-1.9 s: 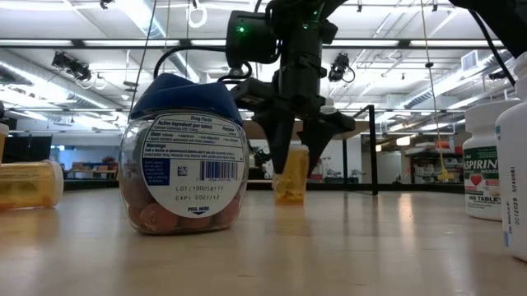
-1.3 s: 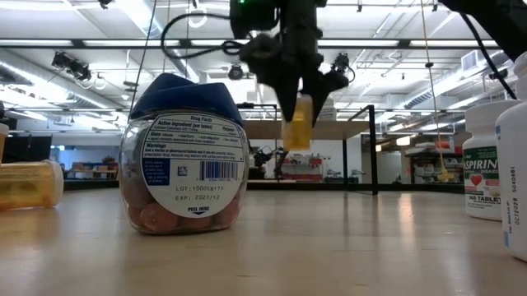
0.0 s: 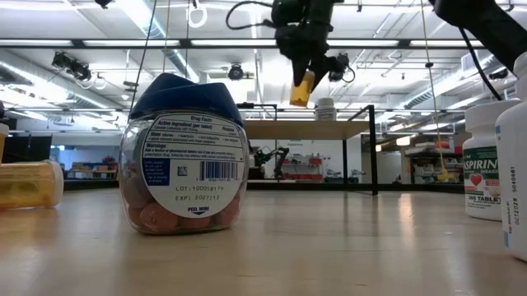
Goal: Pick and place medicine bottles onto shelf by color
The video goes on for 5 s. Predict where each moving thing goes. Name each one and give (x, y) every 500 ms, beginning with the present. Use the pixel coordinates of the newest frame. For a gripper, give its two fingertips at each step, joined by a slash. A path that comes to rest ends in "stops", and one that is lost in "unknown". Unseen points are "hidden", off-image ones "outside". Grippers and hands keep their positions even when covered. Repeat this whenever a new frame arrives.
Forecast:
amber pill bottle: (303, 88) (308, 78) (335, 79) (351, 84) (350, 90) (343, 97) (338, 102) stops
robot's right gripper: (298, 85)/(309, 91) (308, 76)/(313, 81) (318, 80)/(323, 87) (368, 67)/(373, 73) (349, 90)/(354, 95) (334, 98)/(342, 103) (334, 100)/(344, 105) (333, 100)/(345, 105) (331, 99)/(344, 104) (332, 99)/(345, 105) (336, 105)/(349, 108)

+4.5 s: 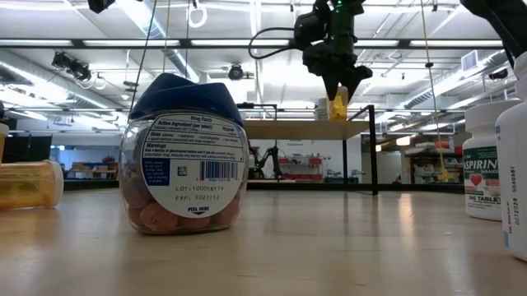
robot's right gripper: (332, 99)/(345, 105) (336, 105)/(349, 108) (336, 104)/(349, 108) (334, 101)/(347, 106) (335, 98)/(349, 102) (340, 78)/(355, 83) (333, 79)/(342, 82) (345, 82)/(345, 82) (347, 93)/(347, 93) (339, 91)/(340, 91) (339, 91)/(339, 91)

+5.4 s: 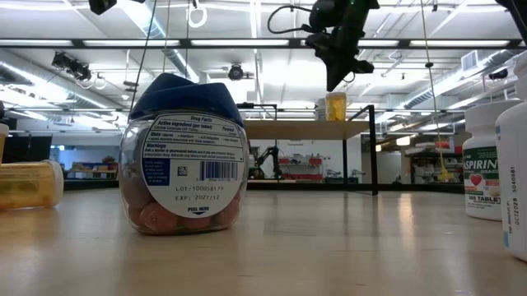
robot's left gripper: (146, 1)/outside (150, 7)/outside (153, 10)/outside (153, 10)/outside (153, 9)/outside (153, 9)/outside outside outside (187, 6)/outside outside outside
robot's right gripper: (329, 91)/(330, 91) (325, 104)/(326, 104) (329, 106)/(329, 106) (331, 107)/(331, 107) (332, 107)/(333, 107) (333, 107)/(334, 107) (337, 89)/(337, 89) (332, 33)/(332, 33) outside outside outside

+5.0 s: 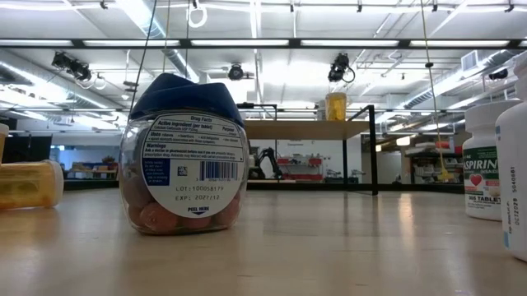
robot's left gripper: outside outside (195, 88)/(205, 22) (200, 116)/(207, 66) (185, 142)/(185, 117) (190, 140)/(187, 117) (174, 139)/(165, 118) (208, 85)/(207, 69) (201, 37)/outside (196, 106)/(162, 62) (185, 149)/(139, 122)

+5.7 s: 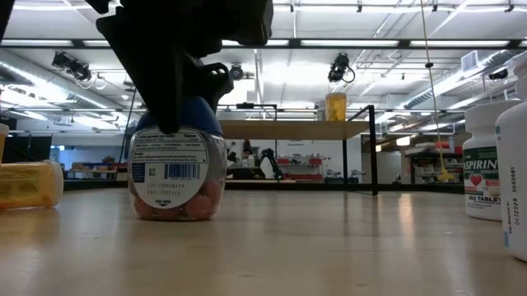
clear antacid jar with blue lid: (177, 160) (177, 159) (206, 122) (256, 70) (255, 80) (235, 95) (220, 103) (213, 106) stops
robot's left gripper: (202, 148)/(168, 131) (191, 147)/(169, 136) (193, 121)/(179, 109) (266, 53)/(266, 43) (252, 76)/(253, 73) (237, 90)/(240, 89) (212, 98)/(217, 97) (208, 102)/(214, 100) (211, 101)/(217, 99) (214, 108)/(220, 106) (213, 108)/(220, 106)
robot's right gripper: outside outside outside outside outside (317, 18)/(336, 29) (312, 16)/(329, 28) stops

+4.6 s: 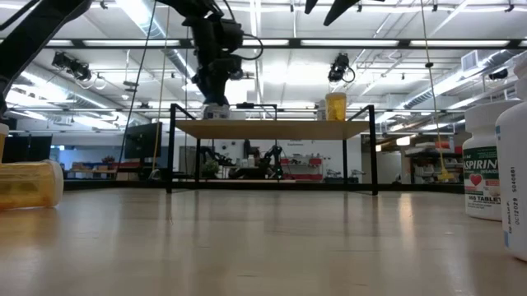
robot's left gripper: (216, 107)/(222, 105) (212, 108)/(219, 107) (209, 105)/(219, 102) (208, 82)/(218, 78) (217, 33)/(229, 17) outside outside outside outside outside outside
robot's right gripper: (308, 15)/(326, 26) (308, 15)/(326, 26) (308, 15)/(326, 26) (308, 14)/(327, 26) outside/(331, 6) outside/(357, 20) (366, 22)/(369, 48) outside/(332, 24) (450, 35)/(451, 60) (512, 48)/(516, 74) (513, 67)/(510, 97)

